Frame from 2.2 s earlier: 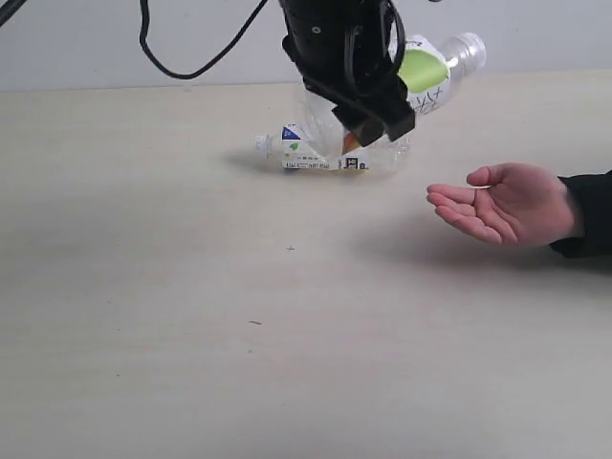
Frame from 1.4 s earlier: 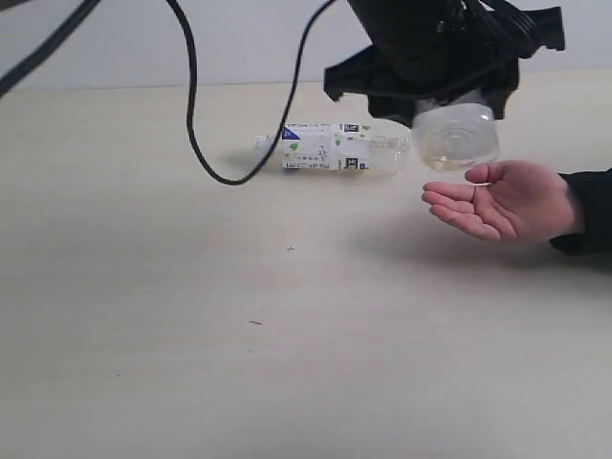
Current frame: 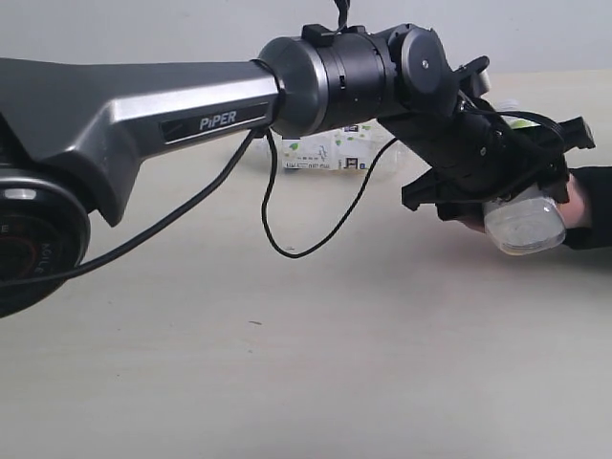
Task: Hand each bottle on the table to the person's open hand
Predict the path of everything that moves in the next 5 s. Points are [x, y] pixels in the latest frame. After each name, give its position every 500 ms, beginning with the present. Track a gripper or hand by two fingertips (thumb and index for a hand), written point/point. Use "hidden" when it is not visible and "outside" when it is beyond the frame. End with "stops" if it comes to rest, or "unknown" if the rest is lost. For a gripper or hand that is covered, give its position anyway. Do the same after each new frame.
person's hand: [478, 177]/[440, 193] [479, 173]/[447, 192] outside outside outside outside outside outside [487, 147]/[444, 159] [483, 155]/[443, 165] [480, 161]/[439, 170]
robot's left gripper: [518, 229]/[599, 212] [500, 234]/[603, 220] [460, 175]/[564, 171] [391, 167]/[434, 192] [281, 170]/[281, 170] [304, 85]/[305, 86] [316, 57]/[317, 58] [318, 48]/[319, 48] stops

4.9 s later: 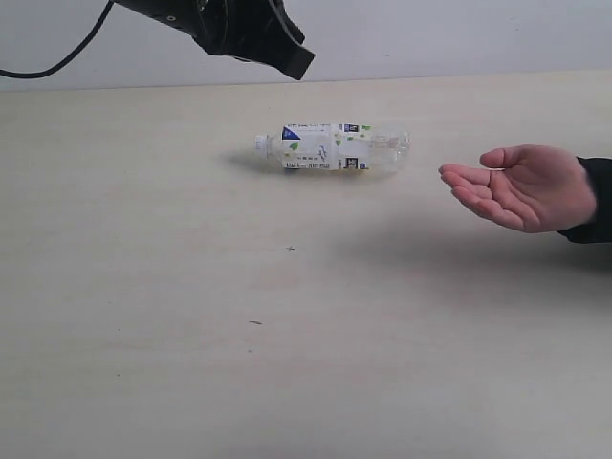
clear bottle with blue and white label: [334, 147] [334, 147] [334, 147] [334, 147] [334, 147] [334, 147] [334, 147] [334, 147] [334, 147] [334, 141] [330, 132]
person's hand: [481, 160]/[440, 169] [478, 164]/[436, 174] [475, 169]/[432, 179] [471, 173]/[428, 184] [470, 175]/[427, 186] [469, 177]/[426, 188] [468, 178]/[426, 190] [468, 179]/[426, 191] [467, 180]/[425, 193] [466, 183]/[423, 196] [465, 184]/[422, 198]
robot's left gripper: [318, 46]/[318, 47] [302, 75]/[302, 75] [309, 63]/[309, 64] [299, 105]/[299, 108] [313, 96]/[309, 160] [323, 107]/[320, 170] [330, 113]/[328, 176] [331, 112]/[329, 174] [330, 122]/[329, 166] [330, 123]/[329, 166] [324, 109]/[329, 152]

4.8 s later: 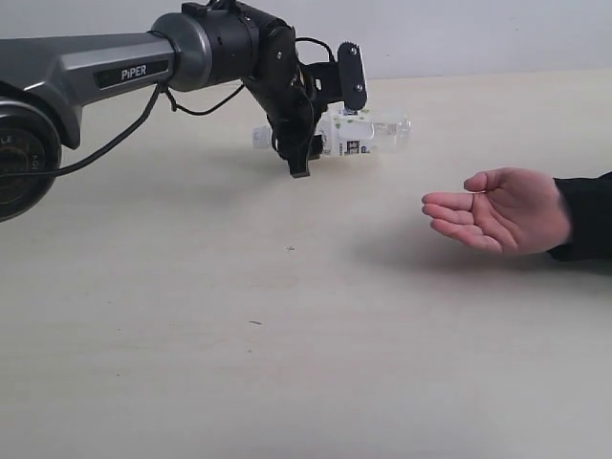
clear bottle with blue and white label: [334, 134] [323, 130] [324, 130] [380, 137] [443, 179] [477, 185] [504, 189] [503, 185] [503, 182] hidden hidden
person's hand: [466, 185]/[423, 198] [463, 184]/[421, 197] [461, 181]/[419, 195] [459, 181]/[417, 195] [461, 181]/[419, 195] [464, 181]/[422, 197] [468, 179]/[427, 195] [475, 163]/[441, 178] [504, 142]/[481, 160] [598, 107]/[594, 143] outside
robot's left gripper: [327, 114]/[329, 157] [312, 112]/[320, 155] [308, 114]/[326, 159] [355, 134]/[396, 172] [433, 200]/[499, 216] [502, 217]/[572, 203] [491, 223]/[563, 211] [480, 213]/[571, 211] [501, 166]/[537, 180] [564, 198]/[564, 198] [352, 49]/[353, 49]

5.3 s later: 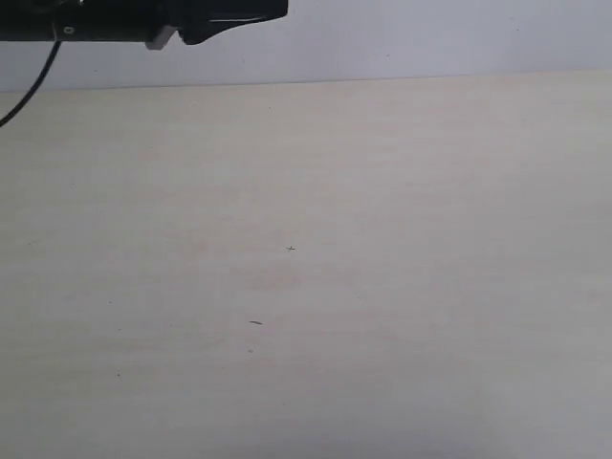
robot's left gripper: [310, 12]/[310, 13] outside outside outside outside outside outside outside outside outside outside

